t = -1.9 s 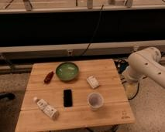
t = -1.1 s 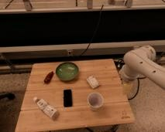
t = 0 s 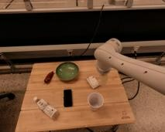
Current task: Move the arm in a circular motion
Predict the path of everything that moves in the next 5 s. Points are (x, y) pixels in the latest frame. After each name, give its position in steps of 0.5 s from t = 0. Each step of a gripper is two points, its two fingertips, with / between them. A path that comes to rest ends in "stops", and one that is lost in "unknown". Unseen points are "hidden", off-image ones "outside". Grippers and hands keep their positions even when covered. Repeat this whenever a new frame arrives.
robot's right gripper: (103, 84)/(96, 67) (99, 84)/(91, 67) (97, 85)/(87, 69) (96, 85)/(84, 71) (93, 86)/(81, 72) (94, 88)/(82, 74) (93, 89)/(83, 74) (93, 87)/(84, 73) (93, 85)/(83, 71) (91, 83)/(83, 69) (90, 82)/(82, 68)

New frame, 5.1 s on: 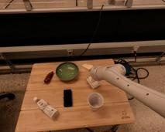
robot's right gripper: (90, 81)/(82, 67) (87, 79)/(78, 66) (87, 77)/(77, 65) (84, 76)/(73, 66) (84, 75)/(72, 66) (83, 74)/(71, 66) (83, 74)/(72, 68) (84, 74)/(71, 69) (87, 75)/(74, 71) (90, 75)/(76, 73) (91, 75)/(78, 75)

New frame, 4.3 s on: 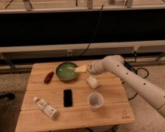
robot's right gripper: (89, 75)/(76, 73) (90, 75)/(77, 74) (92, 74)/(79, 75) (92, 73)/(79, 76) (92, 72)/(80, 76) (92, 72)/(79, 76) (92, 71)/(80, 77) (93, 70)/(81, 78) (91, 69)/(80, 78) (93, 69)/(83, 78) (92, 68)/(81, 78)

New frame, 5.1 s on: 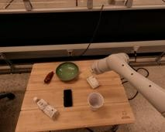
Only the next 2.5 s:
robot's right gripper: (91, 68)/(81, 78) (93, 67)/(83, 79) (91, 67)/(82, 78) (92, 66)/(83, 79) (91, 66)/(84, 79) (89, 65)/(82, 78)

